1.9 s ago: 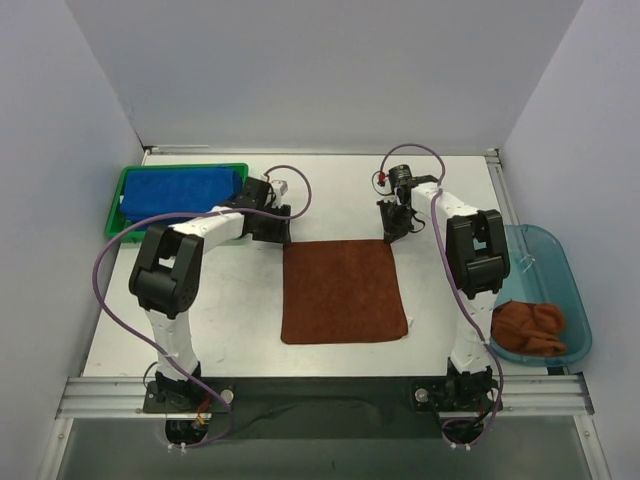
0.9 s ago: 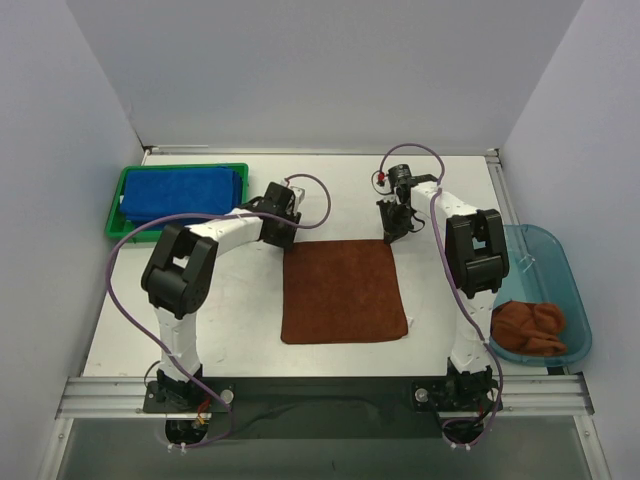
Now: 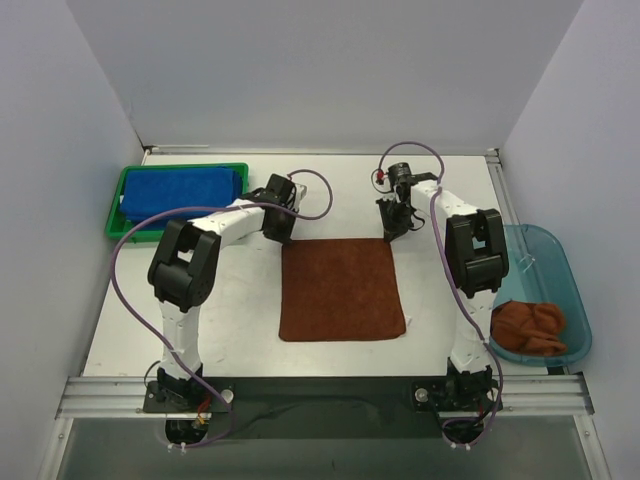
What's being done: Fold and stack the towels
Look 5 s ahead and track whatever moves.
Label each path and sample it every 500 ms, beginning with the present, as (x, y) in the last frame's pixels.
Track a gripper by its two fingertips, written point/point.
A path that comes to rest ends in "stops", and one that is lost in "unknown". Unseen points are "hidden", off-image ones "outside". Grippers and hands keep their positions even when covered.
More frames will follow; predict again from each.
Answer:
robot's left gripper: (285, 241)/(286, 242) (284, 224)/(285, 224) (281, 223)/(282, 223) (279, 245)/(281, 246) (278, 271)/(279, 271) (277, 288)/(279, 288) (274, 301)/(276, 301) (274, 293)/(275, 293) (274, 303)/(276, 303) (274, 309)/(276, 309) (261, 305)/(282, 304)
robot's right gripper: (387, 240)/(387, 240) (388, 225)/(388, 225) (391, 221)/(392, 221) (393, 248)/(393, 248) (395, 265)/(395, 265) (393, 284)/(394, 284) (392, 294)/(393, 294) (394, 282)/(395, 282) (396, 290)/(396, 290) (396, 301)/(396, 301) (389, 298)/(402, 301)

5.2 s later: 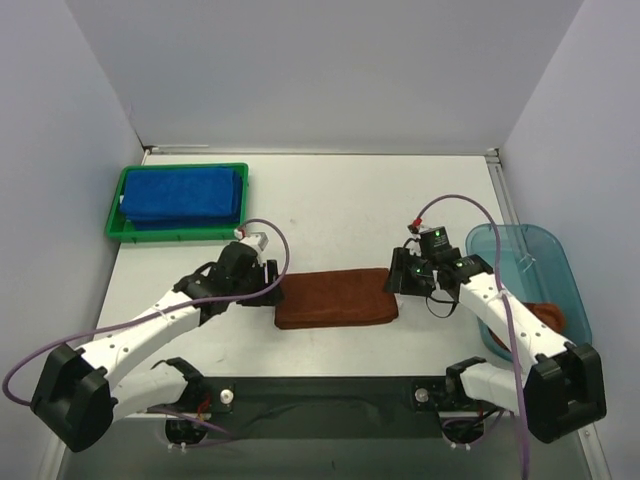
brown towel: (335, 299) (335, 299) (334, 303) (334, 303) (335, 302) (335, 302) (334, 296) (332, 280) stops
robot's left gripper: (262, 296)/(284, 295) (294, 306)/(307, 307) (285, 328)/(298, 329) (289, 286)/(307, 286) (283, 281)/(296, 277) (280, 276)/(296, 272) (282, 291)/(300, 290) (282, 266)/(301, 264) (289, 280)/(304, 278) (286, 301)/(296, 298) (283, 304)/(293, 301)
robot's right gripper: (385, 288)/(398, 290) (374, 296)/(379, 296) (382, 320)/(386, 321) (362, 272)/(377, 276) (363, 271)/(378, 277) (377, 254)/(393, 259) (378, 286)/(386, 288) (379, 262)/(384, 263) (371, 265)/(378, 268) (375, 280)/(381, 284) (314, 268)/(324, 272)

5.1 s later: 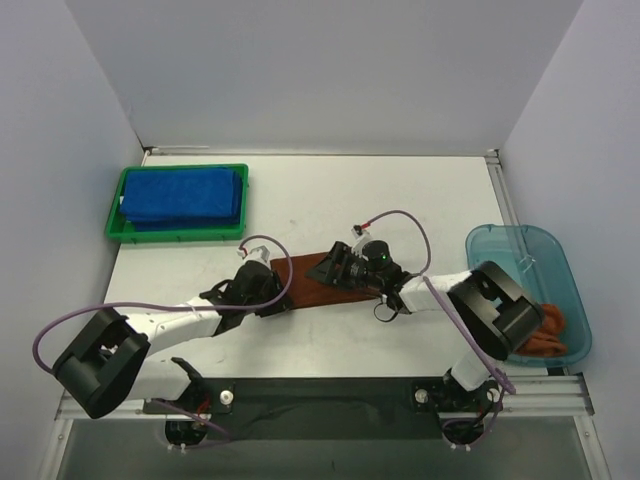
brown towel: (330, 279) (330, 279) (330, 279) (330, 279) (330, 279) (330, 279) (334, 279) (338, 278) (339, 278) (329, 268) (300, 238)
robot's left gripper: (283, 304)/(293, 301) (280, 304)/(289, 300) (269, 302)/(287, 296) (209, 273)/(237, 258) (195, 281)/(223, 266) (197, 282)/(225, 267) (219, 289)/(242, 272) (266, 288)/(287, 272) (287, 278)/(306, 262) (292, 277)/(294, 275) (289, 259)/(291, 258)
robot's right gripper: (310, 274)/(321, 278) (336, 286)/(344, 290) (347, 274)/(356, 279) (296, 270)/(312, 261) (274, 308)/(289, 292) (278, 304)/(283, 297) (296, 296)/(297, 296) (295, 292)/(296, 291) (293, 290)/(294, 290) (295, 292)/(296, 291) (307, 286)/(330, 274)

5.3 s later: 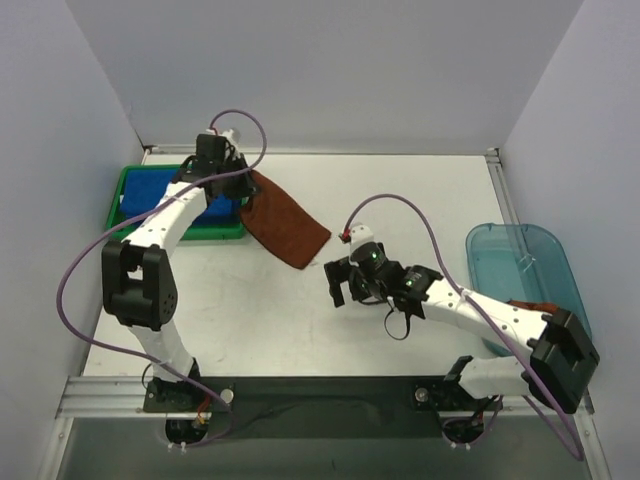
brown towel: (282, 220) (230, 181) (204, 172) (196, 177) (192, 182) (190, 185) (186, 186) (181, 187) stops
robot's left gripper: (257, 192)/(259, 191) (193, 146)/(196, 145) (165, 149)/(168, 148) (152, 153)/(156, 153) (143, 157)/(147, 157) (141, 172)/(144, 171) (136, 173)/(139, 173) (132, 175)/(135, 175) (115, 178)/(147, 180) (152, 155)/(189, 152) (132, 233)/(175, 222)
robot's right gripper: (331, 290)/(362, 277) (345, 303)/(375, 289) (337, 298)/(368, 285) (337, 300)/(367, 286) (337, 302)/(366, 288) (338, 306)/(367, 292) (335, 307)/(363, 292) (333, 309)/(361, 293) (332, 310)/(360, 294) (349, 283)/(382, 271) (419, 260)/(460, 260)

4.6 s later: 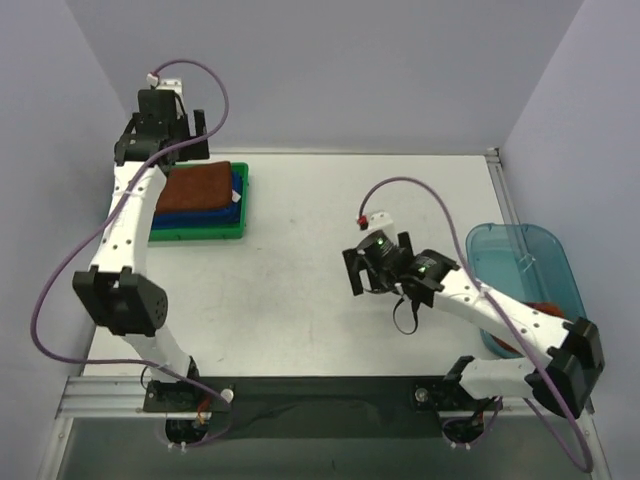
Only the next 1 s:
robot's left gripper: (160, 153)/(198, 150) (129, 241)/(172, 230) (118, 292)/(158, 277)
robot's right gripper: (355, 278)/(390, 268) (430, 261)/(471, 263) (459, 276)/(500, 282)

